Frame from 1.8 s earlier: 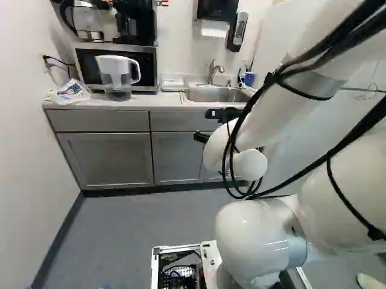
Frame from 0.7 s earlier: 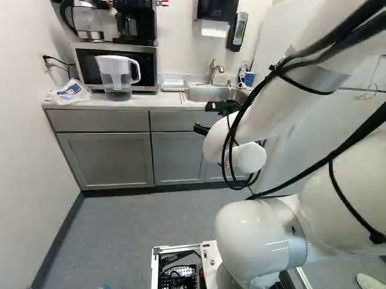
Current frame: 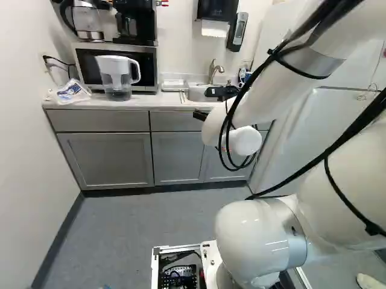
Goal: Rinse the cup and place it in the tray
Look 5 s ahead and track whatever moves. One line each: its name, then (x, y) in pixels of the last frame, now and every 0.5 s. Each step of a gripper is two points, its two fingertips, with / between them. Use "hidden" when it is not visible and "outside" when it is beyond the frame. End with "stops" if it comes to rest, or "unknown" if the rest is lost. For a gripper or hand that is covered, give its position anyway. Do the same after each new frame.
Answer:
black robot gripper: (196, 112)/(229, 111) (195, 104)/(228, 104) (195, 97)/(227, 97) (194, 91)/(226, 91) (193, 86)/(225, 86) (192, 80)/(224, 81) (191, 74)/(223, 75) (191, 68)/(223, 69) (191, 64)/(222, 64) (191, 60)/(222, 60) (191, 58)/(222, 59)

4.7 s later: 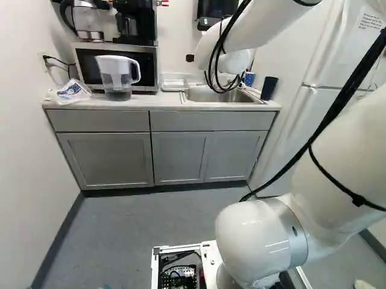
dark blue cup: (269, 88) (270, 88) (270, 89) (272, 89) (274, 91) (272, 93) (261, 94) (261, 97) stops

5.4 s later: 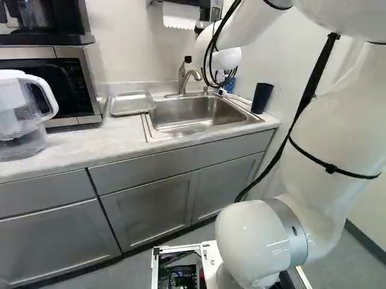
black robot gripper: (188, 60)/(217, 60) (187, 62)/(213, 62) (186, 64)/(211, 64) (184, 64)/(209, 64) (182, 61)/(206, 62) (181, 60)/(204, 60) (181, 60)/(205, 61) (182, 61)/(206, 61) (183, 62)/(209, 62) (184, 63)/(211, 63) (184, 66)/(213, 66)

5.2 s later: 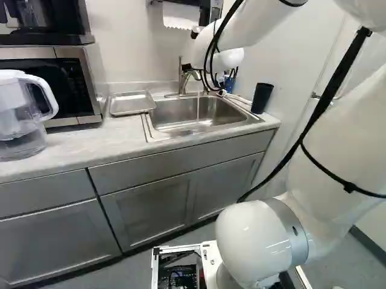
black robot gripper: (185, 69)/(214, 69) (185, 84)/(215, 84) (186, 97)/(216, 97) (186, 101)/(216, 102) (186, 100)/(216, 101) (185, 96)/(215, 99) (185, 91)/(213, 97) (186, 83)/(212, 93) (191, 77)/(214, 90) (199, 72)/(219, 88) (207, 69)/(226, 84)

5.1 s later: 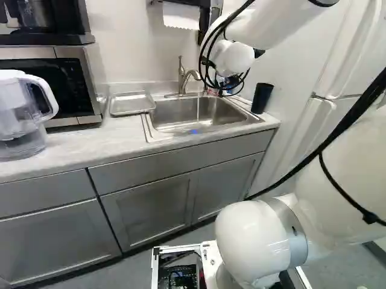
black robot gripper: (209, 68)/(228, 84) (218, 67)/(238, 81) (229, 70)/(249, 81) (237, 75)/(257, 82) (241, 81)/(258, 89) (244, 87)/(260, 95) (245, 91)/(261, 99) (248, 92)/(265, 100) (252, 93)/(268, 101) stops

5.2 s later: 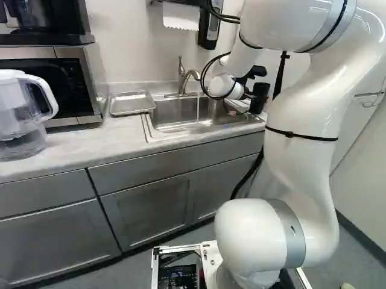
dark blue cup: (259, 98) (258, 92) (254, 87) (249, 84) (243, 81) (236, 79) (230, 79) (226, 81) (227, 80) (229, 82) (229, 85)
black robot gripper: (254, 94)/(267, 99) (252, 88)/(266, 93) (249, 83)/(262, 88) (243, 80)/(258, 85) (237, 78)/(253, 82) (230, 76)/(246, 79) (223, 76)/(240, 79) (218, 77)/(236, 79) (220, 77)/(238, 79) (222, 78)/(240, 81) (222, 82)/(240, 84)

